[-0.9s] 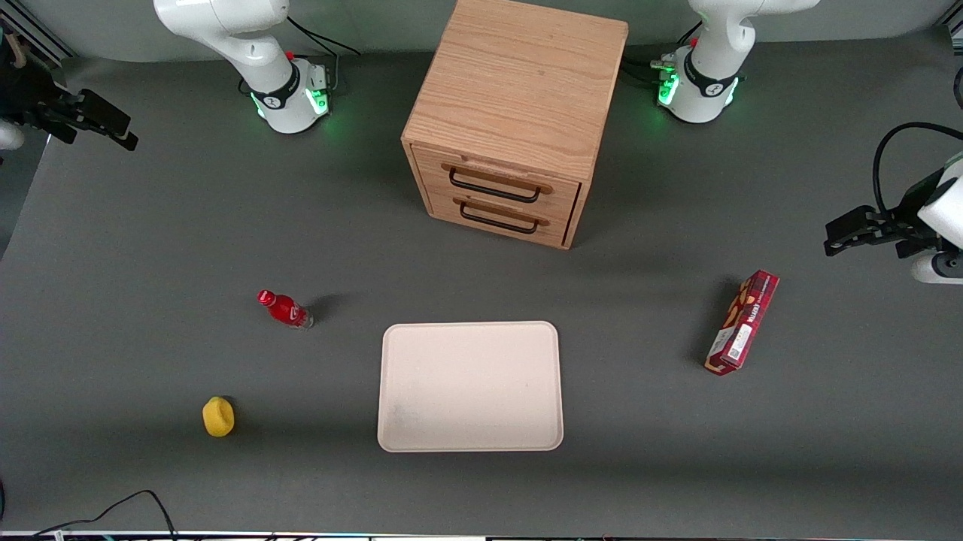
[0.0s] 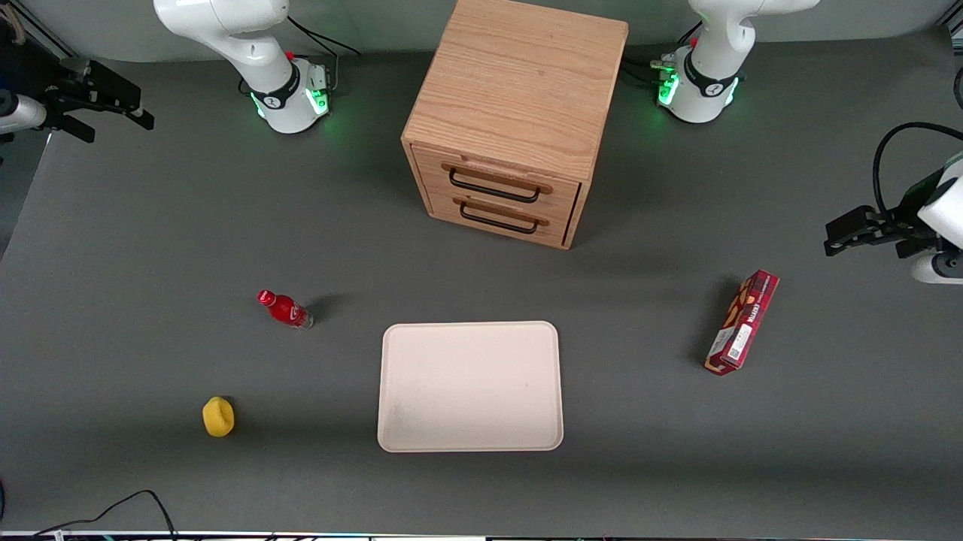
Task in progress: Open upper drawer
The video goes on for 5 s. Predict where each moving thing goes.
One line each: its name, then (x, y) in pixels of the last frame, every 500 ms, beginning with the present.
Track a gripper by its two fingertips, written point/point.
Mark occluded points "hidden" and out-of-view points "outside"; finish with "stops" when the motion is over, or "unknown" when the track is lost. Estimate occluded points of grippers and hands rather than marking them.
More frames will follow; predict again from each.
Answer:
wooden upper drawer with black handle: (510, 129) (510, 129) (510, 129) (510, 129) (510, 129) (510, 129) (510, 129) (501, 160) (491, 191) (484, 213) (480, 228)
gripper: (100, 139)/(154, 125) (255, 173)/(293, 130) (378, 207)/(402, 159) (443, 229)/(464, 184) (477, 227)/(499, 185) (485, 225)/(507, 184) (480, 232)/(502, 191) (465, 272)/(489, 233) (449, 303)/(476, 265) (436, 323)/(465, 286) (430, 342)/(458, 304)

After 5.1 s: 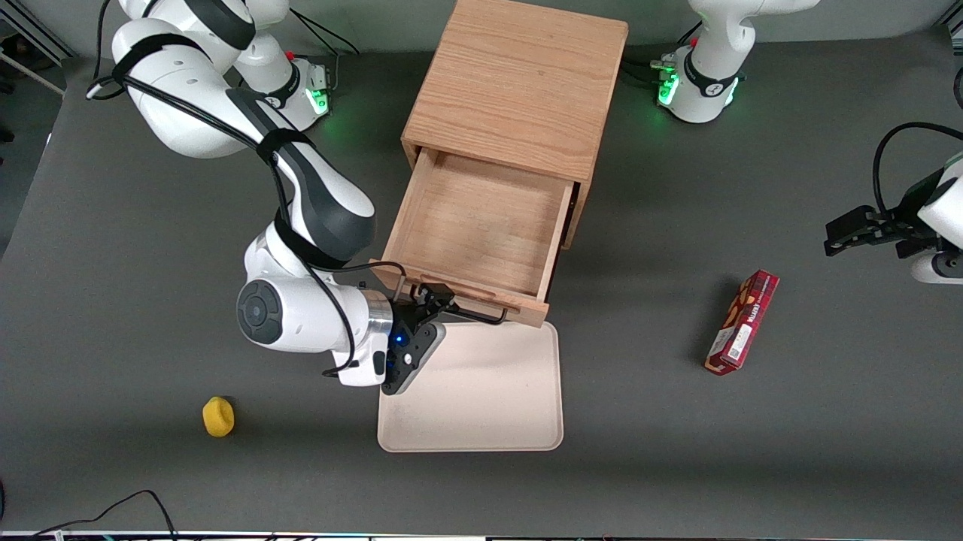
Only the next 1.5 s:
gripper: (427, 346)/(455, 308) (410, 364)/(440, 325) (343, 336)/(386, 292) (171, 201)/(237, 183)

